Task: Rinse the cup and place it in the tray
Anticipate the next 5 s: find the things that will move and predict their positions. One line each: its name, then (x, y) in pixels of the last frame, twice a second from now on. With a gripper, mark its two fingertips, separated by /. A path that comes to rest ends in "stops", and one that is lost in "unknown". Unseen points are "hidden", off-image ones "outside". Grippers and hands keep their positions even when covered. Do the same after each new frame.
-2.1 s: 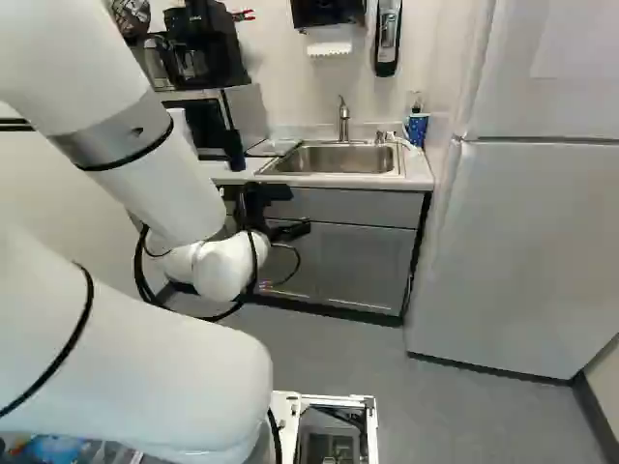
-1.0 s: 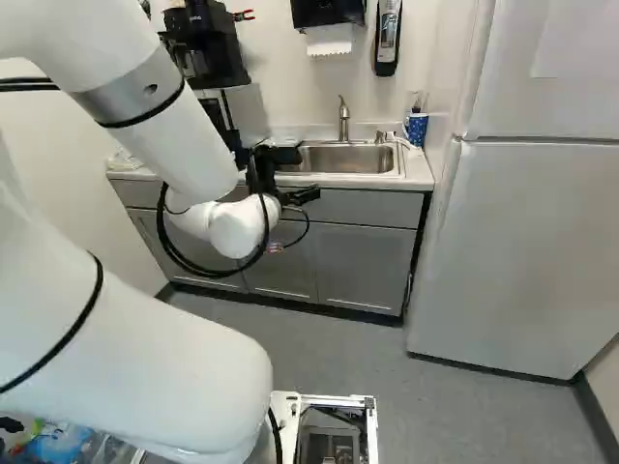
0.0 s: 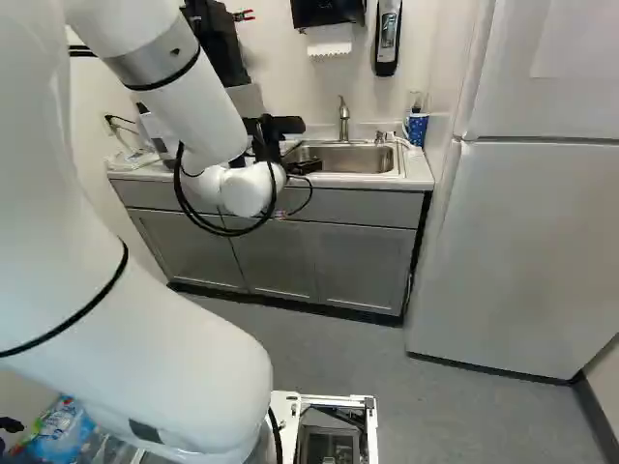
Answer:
black robot gripper: (320, 161)/(274, 160) (320, 150)/(276, 148) (320, 138)/(277, 136) (320, 129)/(278, 127) (320, 120)/(279, 118) (320, 110)/(280, 109) (320, 104)/(280, 103) (320, 100)/(280, 99) stops

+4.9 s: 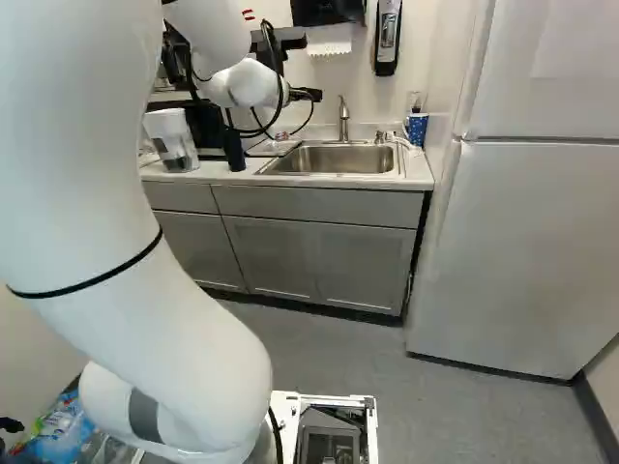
metal faucet handle: (342, 101) (342, 101) (339, 101) (336, 102) (328, 103) (324, 104) (331, 104) (340, 105) (350, 107) stops

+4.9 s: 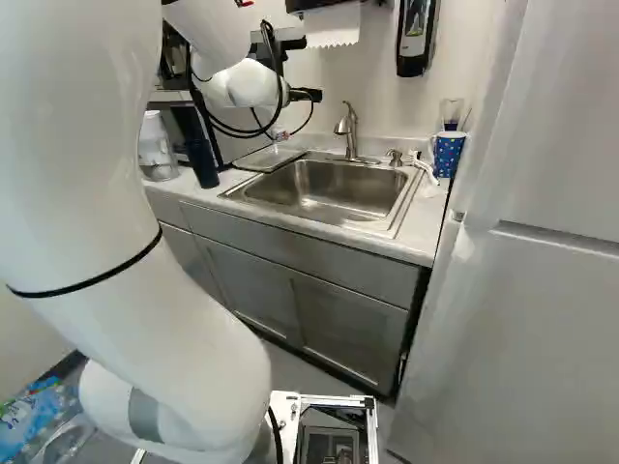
black robot gripper: (320, 95)/(280, 94) (323, 96)/(282, 95) (330, 101)/(288, 99) (338, 105)/(294, 103) (343, 105)/(298, 104) (345, 104)/(300, 103) (346, 104)/(303, 103) (347, 104)/(305, 103) (347, 104)/(306, 103) stops

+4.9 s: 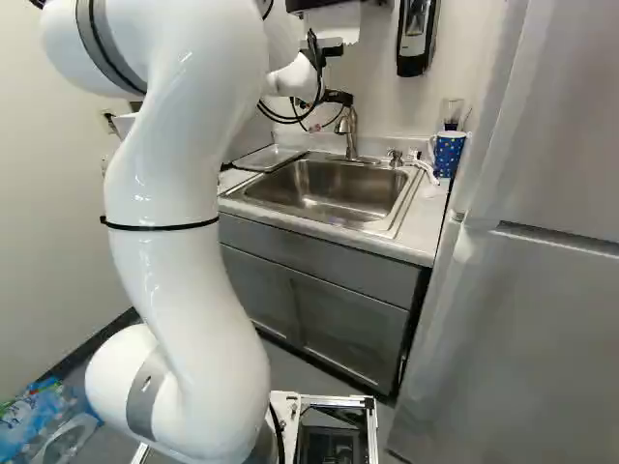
black robot gripper: (350, 101)/(309, 100) (350, 99)/(310, 98) (351, 98)/(311, 97) (352, 98)/(312, 97) (352, 98)/(312, 97) (347, 98)/(307, 97) (336, 100)/(293, 99) (323, 100)/(280, 100) (309, 101)/(265, 101) (297, 103)/(251, 104) (294, 111)/(246, 112)

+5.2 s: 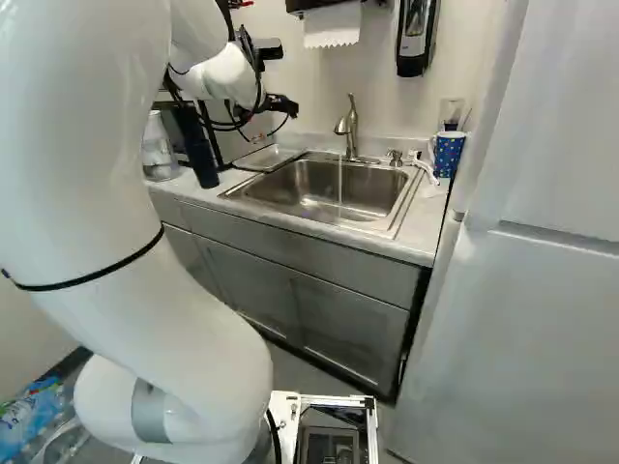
black robot gripper: (294, 116)/(246, 117) (301, 132)/(251, 132) (308, 148)/(255, 147) (316, 154)/(262, 151) (324, 160)/(268, 156) (324, 158)/(268, 154) (314, 147)/(259, 144) (302, 134)/(247, 131) (286, 120)/(231, 119) (271, 111)/(217, 111) (256, 111)/(202, 111)

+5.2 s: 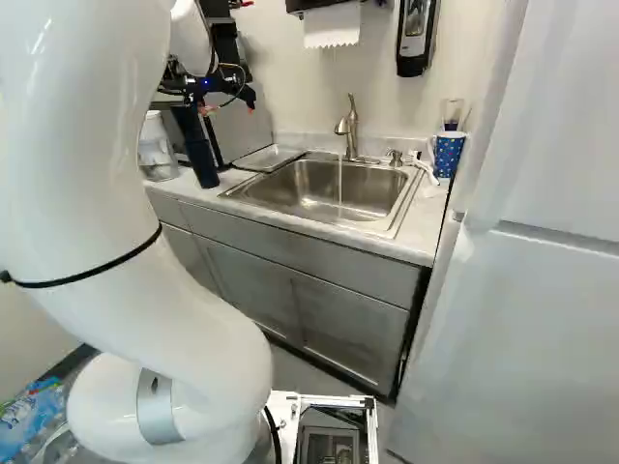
black robot gripper: (251, 111)/(195, 111) (236, 111)/(181, 112) (220, 112)/(165, 114) (213, 114)/(159, 117) (217, 124)/(162, 128) (221, 132)/(167, 136) (223, 136)/(171, 141) (223, 143)/(173, 148) (225, 148)/(175, 153) (226, 151)/(176, 156) (227, 155)/(178, 159)

